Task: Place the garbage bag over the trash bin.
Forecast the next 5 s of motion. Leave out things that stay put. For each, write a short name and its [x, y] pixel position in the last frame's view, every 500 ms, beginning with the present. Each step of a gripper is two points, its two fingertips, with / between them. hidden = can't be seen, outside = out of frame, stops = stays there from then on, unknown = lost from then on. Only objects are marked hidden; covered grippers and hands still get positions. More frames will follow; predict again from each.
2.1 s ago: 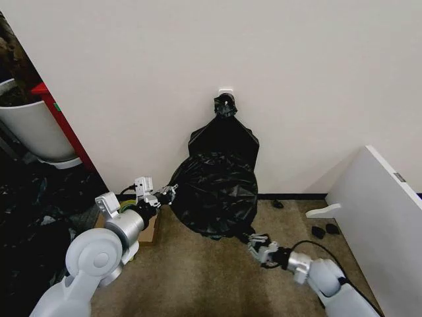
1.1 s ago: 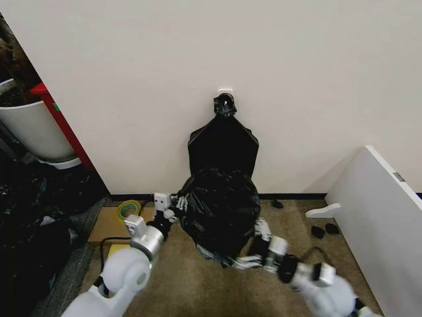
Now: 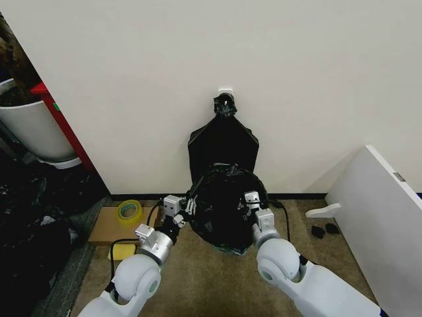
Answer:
robot's right gripper: [239, 190]/[239, 190] [244, 185]/[243, 185] [224, 196]/[224, 196] [228, 182]/[228, 182] [222, 195]/[222, 195] [223, 209]/[223, 209] [224, 207]/[223, 207] [227, 195]/[227, 195] [234, 192]/[233, 192] [226, 203]/[226, 203] [222, 210]/[222, 210]

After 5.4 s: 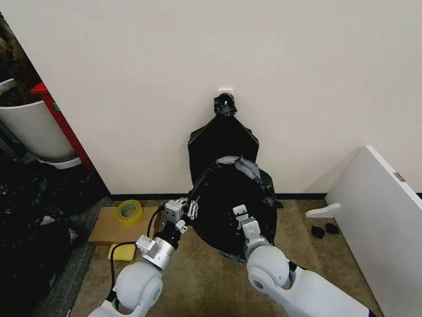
black garbage bag: [233, 207] [224, 200] [217, 196] [218, 195] [219, 195] [220, 199] [222, 206] [222, 207] [225, 213] [228, 215] [229, 216]
white trash bin: [233, 209] [224, 202] [218, 198] [219, 197] [220, 198] [221, 201] [222, 208] [222, 210] [225, 216] [228, 218] [228, 218]
robot's left gripper: [199, 188]/[200, 189] [190, 184]/[191, 184] [182, 184]/[184, 184] [183, 183]/[184, 183] [184, 184]/[186, 184] [185, 189]/[187, 189] [187, 191]/[188, 191] [188, 191]/[189, 191] [194, 193]/[195, 193] [197, 195]/[199, 196] [198, 196]/[200, 196]
robot's right gripper: [235, 210]/[235, 210] [219, 188]/[211, 192] [263, 217]/[238, 219] [274, 230]/[245, 235] [273, 220]/[247, 226] [278, 202]/[252, 212] [277, 214]/[259, 235] [287, 198]/[268, 224] [273, 176]/[248, 194] stops

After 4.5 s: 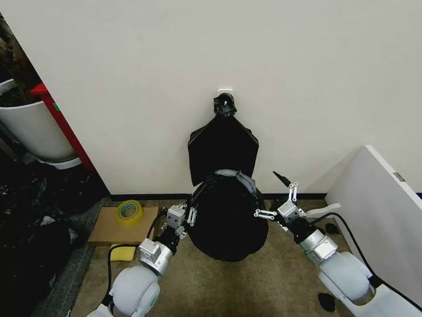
black garbage bag: [228, 215] [229, 216] [230, 218] [230, 213] [226, 205] [212, 195] [206, 192] [208, 192] [213, 192] stops
white trash bin: [228, 218] [228, 218] [229, 220] [228, 214] [224, 206] [212, 197] [207, 194] [209, 195] [213, 194] stops
robot's left gripper: [197, 195]/[199, 196] [198, 196]/[200, 196] [201, 199]/[202, 200] [198, 190]/[199, 191] [195, 183]/[197, 183] [185, 183]/[186, 183] [171, 185]/[172, 184] [177, 187]/[178, 186] [181, 184]/[182, 184] [181, 187]/[182, 186] [183, 190]/[184, 189]
robot's right gripper: [272, 174]/[248, 193] [272, 173]/[248, 193] [287, 157]/[263, 173] [284, 166]/[265, 181] [284, 168]/[265, 185] [297, 179]/[271, 185] [266, 197]/[245, 213] [262, 201]/[240, 216] [274, 204]/[254, 219] [276, 207]/[258, 230] [284, 201]/[267, 226]

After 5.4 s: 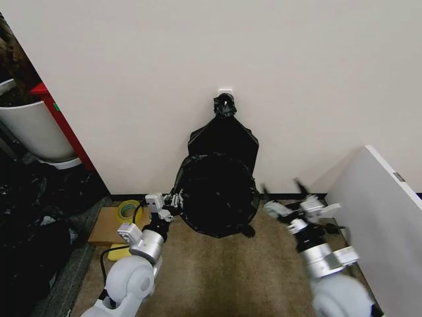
black garbage bag: [216, 195] [220, 197] [223, 198] [224, 198] [226, 199] [228, 200] [228, 200] [229, 200] [229, 201] [224, 206] [219, 224]
white trash bin: [216, 197] [220, 199] [223, 200] [223, 200] [225, 201] [226, 202] [227, 202] [228, 202] [228, 203] [223, 208] [219, 226]
robot's left gripper: [182, 185]/[183, 185] [185, 184]/[187, 184] [189, 184]/[190, 184] [189, 182]/[191, 183] [192, 183]/[193, 183] [186, 181]/[188, 181] [188, 183]/[189, 183] [193, 185]/[194, 186] [196, 184]/[197, 185] [189, 186]/[191, 186] [189, 209]/[190, 209]
robot's right gripper: [301, 176]/[272, 182] [249, 181]/[232, 186] [227, 187]/[225, 188] [220, 178]/[220, 178] [229, 176]/[229, 176] [228, 181]/[228, 181] [223, 201]/[223, 201] [225, 203]/[225, 203] [225, 197]/[225, 197] [225, 199]/[222, 200] [229, 173]/[209, 186]

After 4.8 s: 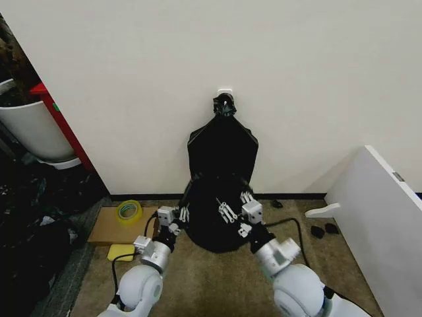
black garbage bag: [218, 212] [221, 235] [220, 235] [220, 234] [221, 233] [221, 232] [222, 231] [223, 231] [223, 234] stops
white trash bin: [218, 213] [221, 237] stops
robot's left gripper: [188, 198]/[189, 198] [193, 224]/[194, 223] [186, 226]/[196, 224] [170, 230]/[192, 225] [178, 224]/[198, 221] [179, 221]/[202, 230] [178, 217]/[197, 222] [178, 215]/[195, 218] [177, 210]/[194, 213] [161, 193]/[183, 194] [125, 157]/[157, 157]
robot's right gripper: [227, 182]/[215, 188] [249, 169]/[218, 184] [254, 172]/[221, 186] [257, 174]/[224, 185] [260, 176]/[227, 187] [253, 185]/[221, 197] [241, 200]/[212, 215] [236, 220]/[212, 236] [235, 224]/[212, 239] [238, 207]/[208, 226] [283, 165]/[245, 176]

